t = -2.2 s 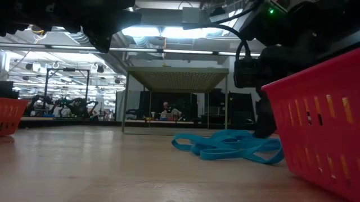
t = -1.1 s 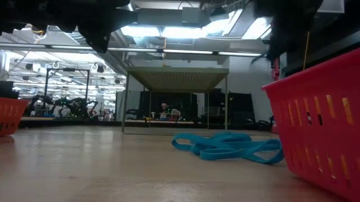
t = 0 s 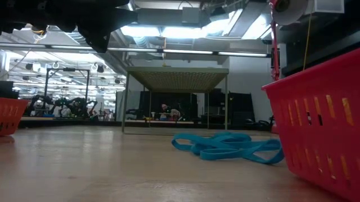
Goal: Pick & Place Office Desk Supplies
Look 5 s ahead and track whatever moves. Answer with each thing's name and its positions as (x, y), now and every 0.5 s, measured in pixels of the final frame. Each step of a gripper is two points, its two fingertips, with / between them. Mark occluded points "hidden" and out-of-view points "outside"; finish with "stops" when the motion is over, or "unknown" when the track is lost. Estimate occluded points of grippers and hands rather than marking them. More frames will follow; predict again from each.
right gripper: outside outside outside outside (275, 52)/(271, 49) (242, 91)/(237, 87) (230, 112)/(225, 109) (218, 132)/(213, 130) (202, 135)/(198, 133) (203, 140)/(197, 137) (204, 142)/(198, 139)

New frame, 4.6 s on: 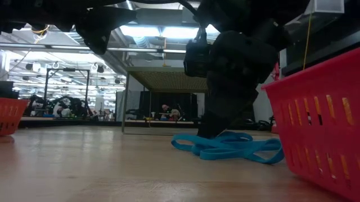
blue rubber band: (222, 141) (222, 141) (222, 141) (222, 141) (222, 141) (222, 141) (252, 111) (290, 74) (313, 52) hidden hidden
left gripper: (137, 16)/(135, 12) (137, 16)/(135, 12) (137, 16)/(135, 12) (136, 15)/(135, 12) (136, 15)/(134, 11) (136, 15)/(134, 11) (135, 14)/(133, 10) (134, 13)/(132, 9) (131, 14)/(129, 10) (126, 18)/(125, 14) (128, 21)/(126, 17)
right gripper: (203, 141)/(196, 138) (204, 142)/(199, 139) (204, 142)/(200, 140) (205, 140)/(201, 138) (207, 139)/(202, 137) (205, 141)/(200, 139) (238, 111)/(235, 108) (281, 72)/(278, 69) (307, 49)/(304, 46) outside outside

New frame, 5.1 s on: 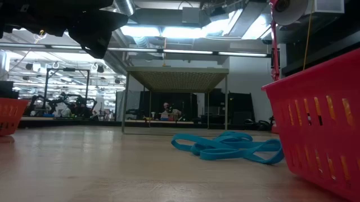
blue rubber band: (231, 138) (231, 138) (231, 138) (231, 138) (231, 138) (231, 138) (231, 138) (227, 134) (232, 105) hidden hidden
right gripper: outside outside (261, 53)/(256, 50) (257, 82)/(250, 79) (249, 130)/(238, 127) (242, 131)/(231, 128) (241, 131)/(230, 129) (233, 132)/(228, 130) (231, 99)/(228, 97) outside outside

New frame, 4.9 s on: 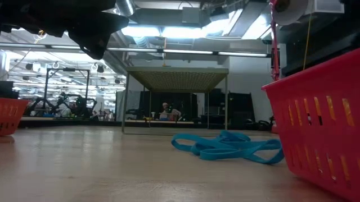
blue rubber band: (233, 137) (233, 137) (233, 137) (233, 137) (233, 137) (233, 137) (233, 137) (234, 138) (241, 136) (269, 129) (274, 138)
right gripper: outside outside outside outside (291, 66)/(281, 59) (271, 121)/(256, 118) (256, 134)/(236, 130) (254, 142)/(239, 138) (254, 139)/(248, 136) (273, 122)/(267, 119) (284, 105)/(263, 102)

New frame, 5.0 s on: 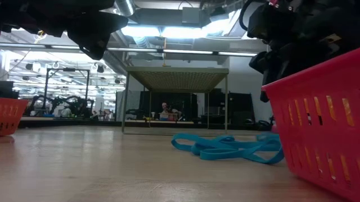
blue rubber band: (236, 147) (236, 147) (236, 147) (236, 147) (236, 147) (236, 147) (249, 129) (270, 100) (286, 76) hidden hidden
left gripper: (128, 23)/(126, 19) (128, 23)/(126, 19) (129, 24)/(127, 20) (129, 24)/(127, 20) (129, 24)/(128, 20) (129, 24)/(128, 20) (129, 24)/(128, 20) (129, 24)/(128, 20) (129, 24)/(128, 20) (129, 24)/(128, 20) (133, 30)/(131, 26)
right gripper: (284, 105)/(263, 102) (290, 111)/(271, 107) (274, 109)/(254, 105) (257, 143)/(241, 140) (254, 145)/(241, 143) (246, 146)/(239, 144) (253, 128)/(248, 125) (271, 98)/(267, 95) (294, 73)/(290, 70) (327, 72)/(321, 68) outside

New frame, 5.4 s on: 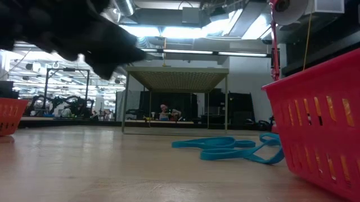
blue rubber band: (204, 143) (204, 143) (204, 144) (205, 144) (209, 88) (225, 33) (268, 17) (333, 30) hidden hidden hidden
left gripper: (146, 57)/(145, 53) (166, 86)/(167, 82) (187, 115)/(188, 111) (207, 144)/(210, 140) (217, 86)/(218, 83) (228, 32)/(228, 28) (269, 14)/(267, 11) (335, 26)/(333, 22) outside outside outside

